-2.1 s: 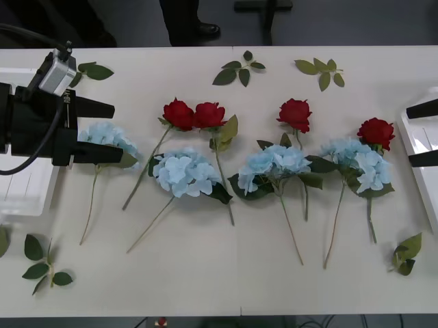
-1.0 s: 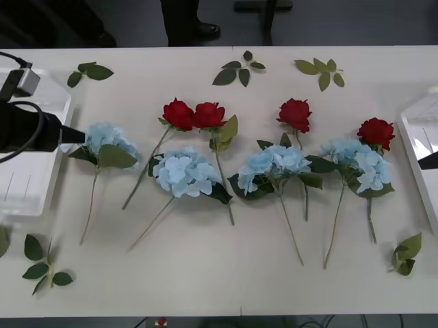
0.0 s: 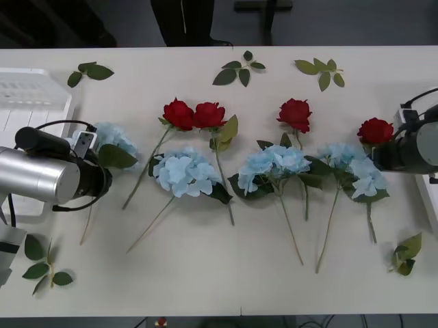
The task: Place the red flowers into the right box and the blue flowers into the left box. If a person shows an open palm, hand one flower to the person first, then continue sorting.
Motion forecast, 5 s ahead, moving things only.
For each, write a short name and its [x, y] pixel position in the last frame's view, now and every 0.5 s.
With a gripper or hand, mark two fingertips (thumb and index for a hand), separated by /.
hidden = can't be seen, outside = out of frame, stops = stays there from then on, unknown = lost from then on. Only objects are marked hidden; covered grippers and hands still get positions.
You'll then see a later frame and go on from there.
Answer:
blue hydrangea flower: [103, 156] [105, 156] [23, 106] [0, 85] hidden [4, 134] [9, 130] stops
red rose: [374, 156] [374, 156] [373, 156] [371, 156] [385, 143] [408, 124] hidden hidden [351, 38] [313, 17] [312, 17]
blue hydrangea flower: [348, 178] [338, 182] stops
human hand: outside outside outside outside outside outside [217, 26]/[229, 28] [203, 113]/[231, 133] [199, 121]/[225, 140] [301, 33]/[305, 56] [307, 38]/[311, 52]
robot's left gripper: [108, 182]/[84, 177] [104, 174]/[103, 174] [25, 133]/[25, 133] outside outside outside outside [93, 80]/[64, 76] stops
robot's right gripper: [369, 161]/[408, 163] [358, 173]/[389, 176] [357, 172]/[371, 173] [363, 166]/[368, 167] [375, 163]/[376, 163] outside outside outside outside outside outside

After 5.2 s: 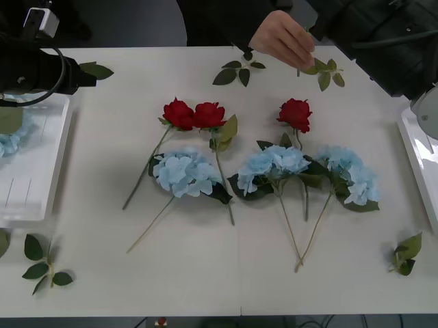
red rose: [311, 17] [283, 10] hidden hidden hidden hidden hidden hidden hidden hidden hidden
blue hydrangea flower: [339, 182] [339, 182] [339, 182] [339, 182] [339, 182] [339, 182] [339, 182] [339, 183] [337, 184] [357, 166] [382, 124]
red rose: [167, 134] [167, 134] [167, 134] [167, 134] [167, 134] [167, 134] [167, 134] [167, 134] [159, 130] [136, 86] [150, 49]
human hand: [310, 40]/[313, 50] [285, 12]/[289, 30] outside outside outside outside outside outside outside outside outside
robot's left gripper: [91, 80]/[62, 76] [91, 80]/[62, 76] [94, 81]/[59, 76] [94, 80]/[59, 76] [103, 82]/[68, 75] [164, 126]/[133, 113] [176, 141]/[147, 128] [177, 137]/[162, 129] [169, 131]/[169, 130] [130, 97]/[130, 97] [146, 36]/[145, 36]
robot's right gripper: outside outside [358, 90]/[382, 67] [369, 157]/[406, 166] [350, 192]/[391, 209] [329, 197]/[369, 215] [321, 205]/[359, 219] [318, 209]/[352, 222] [326, 217]/[335, 220] [338, 212]/[339, 212] [383, 162]/[384, 162]

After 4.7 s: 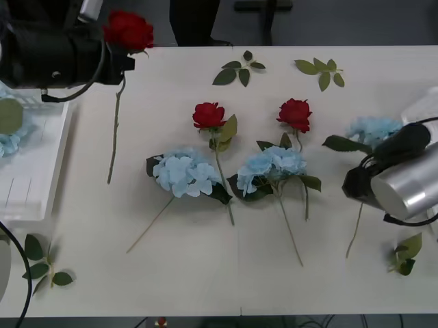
blue hydrangea flower: [371, 154] [389, 104] [371, 153] stops
red rose: [126, 60] [166, 41] [231, 43] [256, 47] [261, 49] [264, 49] stops
robot's left gripper: [131, 65]/[131, 65] [169, 22]/[169, 22] [237, 13]/[236, 13] [258, 14]/[257, 14] [270, 21]/[270, 22] [270, 21]/[270, 21] [270, 20]/[270, 21] [270, 19]/[270, 20] stops
robot's right gripper: [362, 195]/[362, 195] [388, 152]/[388, 152] [401, 168]/[428, 171] [367, 152]/[406, 145] [327, 133]/[350, 128] [289, 135]/[312, 131] [277, 138]/[291, 136] [284, 134]/[285, 134] [282, 130]/[296, 129] [266, 126]/[293, 123] [268, 124]/[277, 122]

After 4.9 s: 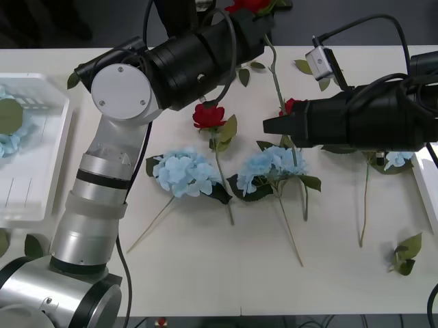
red rose: [266, 47] [268, 47] [284, 42] [307, 29] [318, 20] [314, 20] [311, 20] [307, 20] hidden hidden hidden
human hand: outside outside outside outside [247, 83]/[229, 108] [240, 77]/[224, 102] outside [318, 2]/[314, 3] outside outside outside
robot's left gripper: [271, 16]/[270, 17] [271, 16]/[270, 17] [273, 11]/[247, 25] [189, 62]/[169, 64] [182, 65]/[162, 66] [182, 63]/[163, 65] [183, 62]/[163, 65] [183, 62]/[163, 64] [185, 61]/[162, 64] [186, 60]/[164, 63] [178, 124]/[149, 118]
robot's right gripper: [266, 124]/[279, 121] [273, 122]/[274, 122] [279, 116]/[279, 116] [308, 51]/[309, 51] [302, 22]/[303, 21] [303, 19]/[303, 18] [302, 18]/[305, 16] [285, 25]/[322, 0] [293, 62]/[326, 34] [364, 130]/[389, 103] [373, 173]/[410, 172]

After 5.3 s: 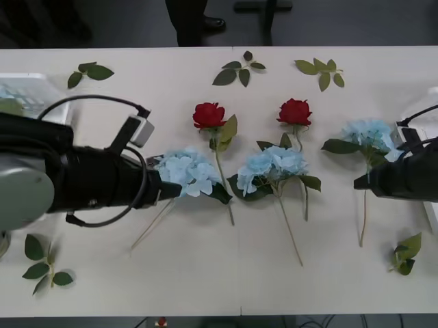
blue hydrangea flower: [370, 152] [370, 152] [370, 152] [370, 152] [370, 152] [371, 134] [342, 79] [307, 49] [293, 41] stops
blue hydrangea flower: [183, 181] [183, 178] [181, 173] [180, 169] [90, 104] [3, 44] [0, 74] [2, 99] [4, 113] stops
robot's left gripper: [177, 188]/[144, 172] [176, 204]/[145, 184] [182, 186]/[160, 174] [174, 182]/[174, 181] [85, 126]/[84, 126] outside outside outside [5, 78]/outside [95, 72]/[69, 60] [189, 136]/[177, 111]
robot's right gripper: [358, 185]/[398, 189] [356, 177]/[393, 185] [351, 187]/[387, 193] [348, 188]/[380, 194] [361, 191]/[364, 191] [368, 173]/[369, 173] [327, 139]/[328, 139] [278, 107]/[278, 107] [262, 91]/[262, 91] stops

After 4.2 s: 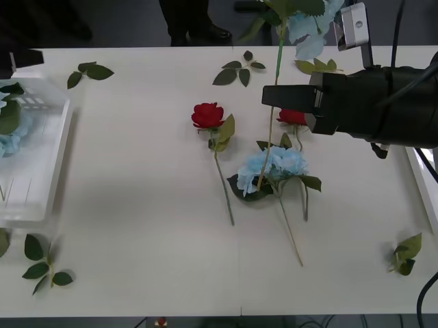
blue hydrangea flower: [291, 40] [291, 40] [291, 40] [291, 40] [292, 39] [254, 35] [191, 29] [109, 24] [15, 45] hidden hidden
robot's left gripper: [34, 58]/outside [131, 97]/[113, 83] [228, 161]/[219, 129] [276, 173]/[261, 141] [275, 154]/[271, 148] [272, 148]/[272, 148] [234, 127]/[234, 127] [92, 97]/[92, 97] outside outside outside
robot's right gripper: [262, 91]/[262, 91] [262, 91]/[262, 91] [262, 91]/[262, 91] [262, 91]/[262, 91] [262, 91]/[262, 91] [261, 93]/[262, 90] [260, 95]/[263, 89] [261, 95]/[264, 90] [298, 111]/[324, 108] [325, 131]/[362, 132] [321, 138]/[358, 134]

